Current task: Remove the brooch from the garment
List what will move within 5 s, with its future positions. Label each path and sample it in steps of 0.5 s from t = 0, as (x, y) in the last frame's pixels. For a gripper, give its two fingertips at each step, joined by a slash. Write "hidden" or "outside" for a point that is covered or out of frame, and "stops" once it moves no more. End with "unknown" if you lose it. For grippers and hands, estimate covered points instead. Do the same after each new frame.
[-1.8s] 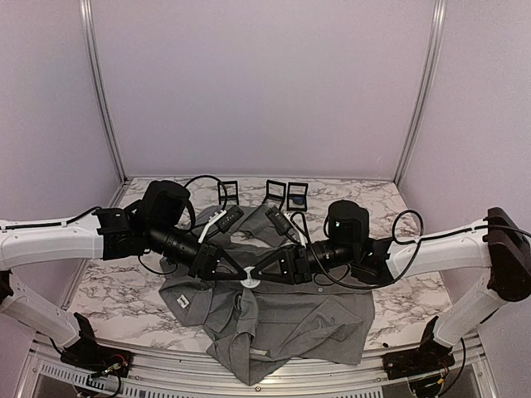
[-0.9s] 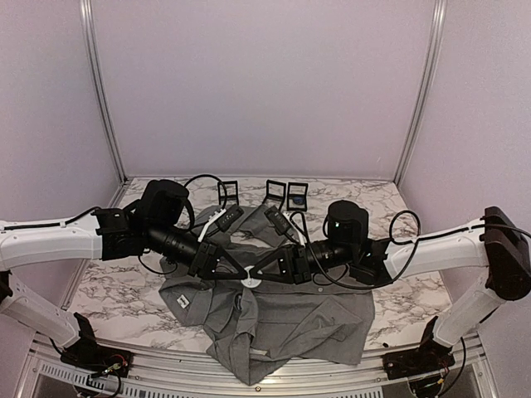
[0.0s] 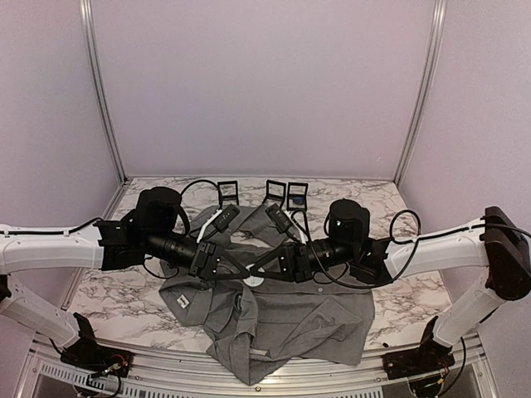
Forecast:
round pink brooch with white back: (254, 275) (253, 275) (253, 275) (252, 275) (250, 277) (249, 277) (250, 273) (251, 268) (253, 261) (250, 241) (248, 229)
robot's left gripper: (248, 276)/(248, 276) (247, 275)/(247, 275) (246, 276)/(246, 276) (246, 275)/(246, 275) (245, 277)/(245, 277) (243, 278)/(243, 278) (244, 273)/(244, 273) (245, 269)/(245, 269) (247, 262)/(247, 262) (247, 242)/(247, 242) (242, 227)/(242, 227)
robot's right gripper: (251, 271)/(250, 271) (250, 270)/(250, 270) (250, 270)/(250, 270) (250, 270)/(249, 269) (247, 274)/(247, 273) (246, 273)/(246, 272) (246, 268)/(246, 267) (245, 266)/(248, 261) (251, 254)/(256, 248) (256, 224)/(264, 223) (255, 210)/(262, 213)

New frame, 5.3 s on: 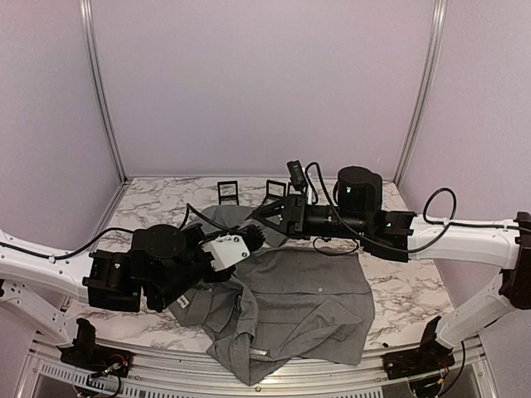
round pink brooch with white back: (247, 226) (244, 228) (242, 229) (241, 230) (244, 228) (259, 220) (281, 214) (289, 217) (298, 213) (307, 211) (309, 213)
robot's left gripper: (238, 229)/(238, 229) (238, 234)/(238, 234) (240, 235)/(240, 235) (240, 236)/(240, 236) (234, 228)/(243, 248) (224, 215)/(248, 247) (220, 200)/(246, 217) (213, 210)/(235, 212) (239, 208)/(258, 209) (243, 220)/(261, 221) (244, 230)/(260, 231)
robot's right gripper: (254, 214)/(260, 218) (251, 217)/(257, 221) (249, 223)/(254, 226) (247, 226)/(248, 227) (247, 225)/(247, 225) (268, 214)/(268, 214) (288, 208)/(288, 208) (294, 212)/(294, 212) (301, 212)/(301, 212) (312, 207)/(312, 207) (314, 209)/(314, 209)

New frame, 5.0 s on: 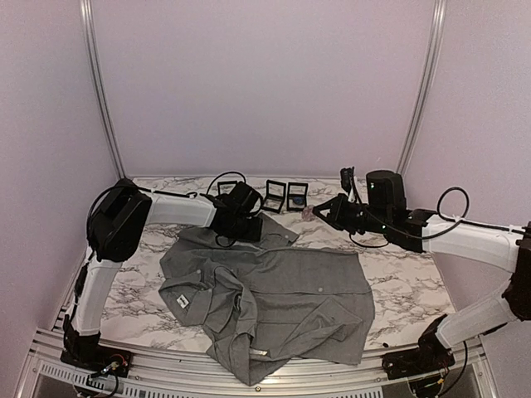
round pink brooch with white back: (309, 213) (296, 203) (284, 200) (278, 198) (274, 197) (271, 198) (272, 201) stops
robot's left gripper: (243, 233)/(260, 235) (237, 246)/(255, 249) (225, 219)/(245, 221) (177, 214)/(198, 217) (153, 219)/(176, 225) (153, 219)/(176, 226) (154, 219)/(177, 227) (155, 219)/(178, 227) (155, 220)/(178, 227) (156, 221)/(179, 229) (158, 223)/(182, 231)
robot's right gripper: (314, 210)/(314, 210) (300, 199)/(300, 199) (288, 197)/(288, 197) (284, 195)/(284, 195) (277, 198)/(277, 198) (275, 195)/(275, 195) (275, 195)/(276, 197) (274, 197)/(279, 201) stops

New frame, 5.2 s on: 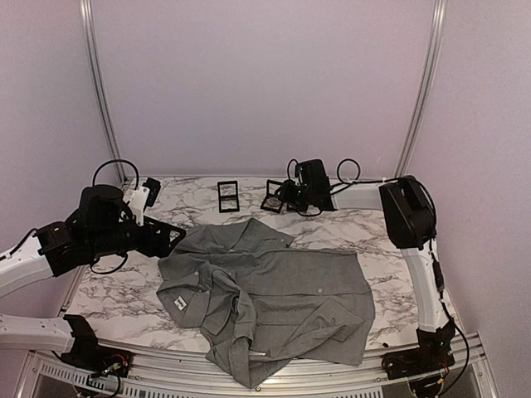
round blue patterned brooch with white back: hidden hidden hidden hidden (220, 306) (214, 308) (209, 310) (210, 310) (214, 306) (213, 292) (207, 281)
robot's left gripper: (161, 226)/(184, 233) (177, 246)/(199, 248) (187, 277)/(210, 279) (197, 301)/(220, 302) (191, 296)/(213, 291) (165, 290)/(190, 288) (168, 279)/(192, 276) (170, 288)/(193, 283) (180, 299)/(199, 294) (194, 293)/(211, 286) (198, 287)/(212, 275)
robot's right gripper: (276, 194)/(285, 199) (276, 202)/(287, 205) (268, 229)/(279, 229) (267, 248)/(278, 247) (270, 257)/(282, 256) (261, 257)/(272, 255) (214, 285)/(226, 278) (213, 303)/(224, 293) (220, 304)/(220, 304) (217, 275)/(217, 275) (211, 268)/(211, 268)

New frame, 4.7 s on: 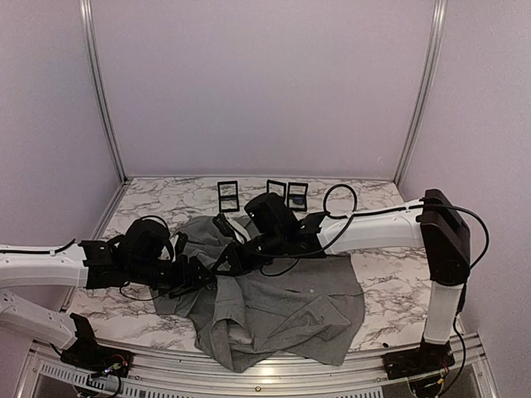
robot's left gripper: (199, 288)/(215, 279) (196, 287)/(208, 274) (194, 279)/(204, 265) (198, 282)/(206, 271) (200, 285)/(205, 276) (201, 290)/(207, 279) (203, 289)/(207, 283) (207, 295)/(209, 291) (208, 295)/(210, 292) (210, 289)/(210, 289) (210, 286)/(210, 286)
robot's right gripper: (213, 271)/(213, 271) (210, 268)/(210, 268) (209, 273)/(209, 273) (208, 273)/(208, 273) (209, 272)/(209, 272) (208, 275)/(208, 275) (209, 278)/(209, 278) (209, 281)/(209, 281) (209, 284)/(209, 284) (209, 283)/(209, 283) (219, 280)/(219, 280)

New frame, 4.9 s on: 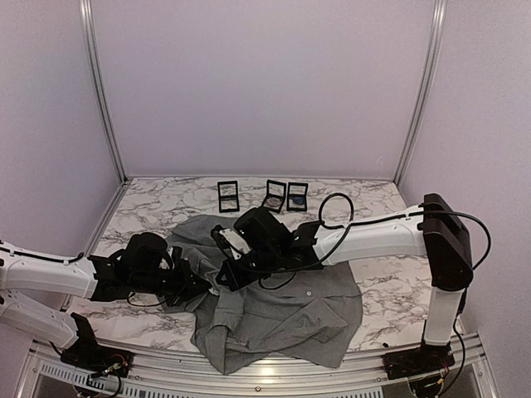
round blue patterned brooch with white back: (212, 289) (215, 280) (217, 274) (221, 267) (219, 262) (216, 252) (217, 248) (217, 247) (218, 254) (219, 262) (221, 269)
robot's left gripper: (210, 286)/(210, 286) (211, 275)/(211, 275) (212, 271)/(212, 271) (217, 264)/(217, 264) (215, 261)/(215, 261) (212, 251)/(212, 251) (214, 248)/(214, 248) (214, 246)/(214, 246) (214, 252)/(215, 248) (211, 263)/(212, 260) (213, 269)/(215, 266)
robot's right gripper: (218, 280)/(218, 280) (231, 268)/(231, 268) (233, 264)/(235, 263) (233, 256)/(245, 253) (227, 260)/(237, 258) (221, 259)/(226, 259) (223, 255)/(226, 255) (222, 251)/(224, 253) (222, 251)/(223, 251) (226, 262)/(226, 263) (229, 270)/(229, 270)

